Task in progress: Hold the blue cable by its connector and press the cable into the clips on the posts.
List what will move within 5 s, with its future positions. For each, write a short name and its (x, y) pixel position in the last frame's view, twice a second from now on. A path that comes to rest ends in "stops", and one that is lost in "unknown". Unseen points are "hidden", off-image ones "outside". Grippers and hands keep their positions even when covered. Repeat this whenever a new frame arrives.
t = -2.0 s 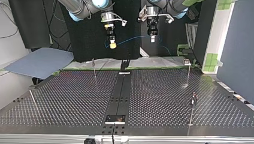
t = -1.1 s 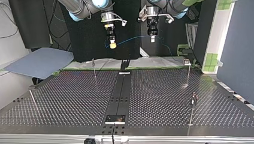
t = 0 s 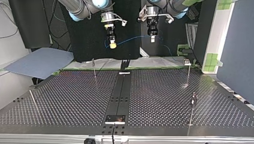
blue cable: (143, 37) (143, 37) (143, 37) (143, 37) (143, 37) (143, 37) (143, 36) (144, 35) (144, 34) (145, 33) (149, 39)
robot's left gripper: (153, 41) (153, 41) (153, 41) (153, 41) (153, 41) (153, 41) (152, 39) (152, 39) (152, 39) (157, 35) (159, 44)
robot's right gripper: (113, 46) (113, 46) (113, 46) (114, 46) (113, 46) (113, 46) (113, 46) (116, 44) (116, 38) (116, 42) (122, 53)

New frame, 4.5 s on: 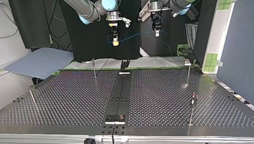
blue cable: (145, 33) (149, 39) (152, 47) (157, 55) (162, 63) (165, 70) (168, 77) (170, 83) (171, 86) (171, 90) (171, 93)
robot's left gripper: (157, 35) (159, 44) (165, 56) (174, 66) (188, 75) (199, 83) (205, 86) (212, 95) (208, 99) (207, 104) (212, 111)
robot's right gripper: (116, 42) (122, 53) (125, 64) (121, 70) (124, 71) (124, 80) (126, 85) (130, 87) (129, 88) (127, 89) (122, 94)

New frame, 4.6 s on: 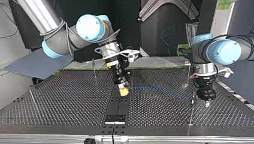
blue cable: (171, 91) (171, 94) (170, 96) (170, 98) (170, 98) (173, 99) (175, 99) stops
robot's left gripper: (208, 106) (214, 112) (212, 115) (211, 116) (213, 114) (210, 109) (202, 96) (205, 90) (200, 88) (198, 88) (198, 88)
robot's right gripper: (125, 90) (121, 97) (124, 103) (124, 104) (123, 106) (123, 106) (123, 105) (123, 105) stops

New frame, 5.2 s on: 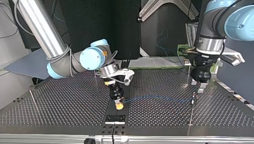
blue cable: (177, 99) (177, 100) (176, 100) (176, 100) (176, 100) (176, 100) (176, 100) (176, 101) (176, 96) (176, 91) (173, 87)
robot's left gripper: (198, 88) (186, 92) (171, 94) (162, 93) (172, 102) (172, 104) (175, 107) (177, 107) (177, 106) (166, 94) (157, 81)
robot's right gripper: (121, 103) (120, 104) (119, 104) (119, 104) (119, 104) (119, 104) (119, 104) (119, 104) (119, 102) (120, 93) (117, 85)

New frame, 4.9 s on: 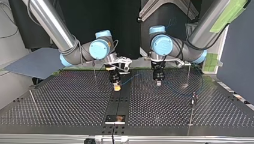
blue cable: (173, 88) (170, 84) (168, 80) (166, 77) (165, 76) (163, 77) (161, 77) (159, 77) (158, 75) (157, 73) (156, 73)
robot's left gripper: (159, 84) (148, 72) (142, 66) (139, 62) (134, 59) (128, 56) (121, 53) (118, 53) (115, 52) (110, 54) (109, 58)
robot's right gripper: (118, 86) (114, 81) (112, 72) (107, 62) (104, 53) (99, 45) (92, 42) (89, 49) (82, 54) (76, 56) (76, 57)

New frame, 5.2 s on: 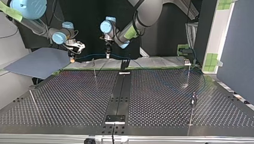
blue cable: (156, 74) (156, 72) (156, 72) (156, 74) (156, 76) (155, 78) (157, 76) (158, 76) (161, 74) stops
robot's left gripper: (108, 58) (106, 59) (106, 61) (108, 64) (109, 67) (110, 73) (112, 76) (113, 72) (106, 68) (101, 58) (99, 58)
robot's right gripper: (74, 59) (71, 64) (72, 65) (71, 65) (69, 66) (70, 69) (70, 70) (72, 71) (73, 71) (74, 71) (75, 71)

